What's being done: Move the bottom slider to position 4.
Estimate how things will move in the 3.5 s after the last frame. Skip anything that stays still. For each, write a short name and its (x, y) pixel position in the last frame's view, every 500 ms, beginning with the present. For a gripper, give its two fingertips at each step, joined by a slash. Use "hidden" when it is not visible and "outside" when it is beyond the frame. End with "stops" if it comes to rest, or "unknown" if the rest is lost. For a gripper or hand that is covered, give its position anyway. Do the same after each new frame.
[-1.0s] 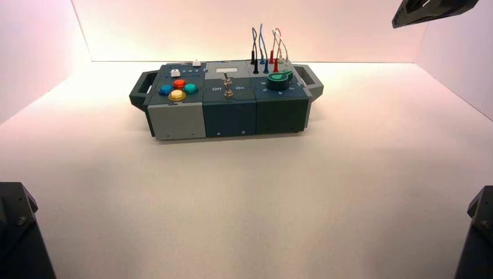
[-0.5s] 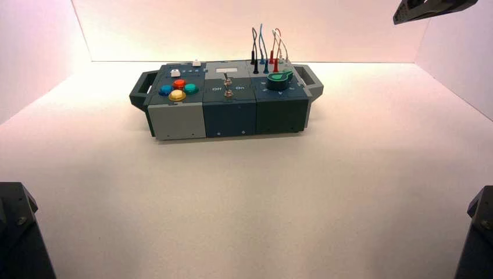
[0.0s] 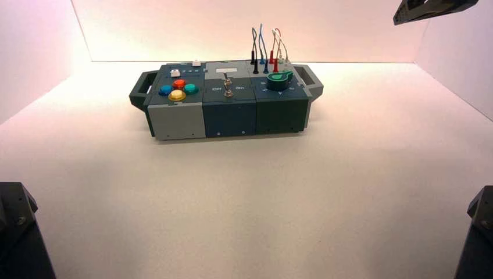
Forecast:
white slider knob: (175, 73) (175, 73) (175, 73) (175, 73) (175, 73) (180, 72) (185, 72) (188, 72)
robot's left gripper: outside (117, 28)/(117, 28) (148, 50)/(148, 50) (168, 64)/(168, 64) (171, 66)/(171, 66) (176, 67)/(176, 67) (179, 68)/(179, 68) (184, 66)/(184, 66)
robot's right gripper: (404, 15)/(405, 15) (400, 15)/(400, 15) (376, 11)/(376, 11) (372, 18)/(372, 18) stops

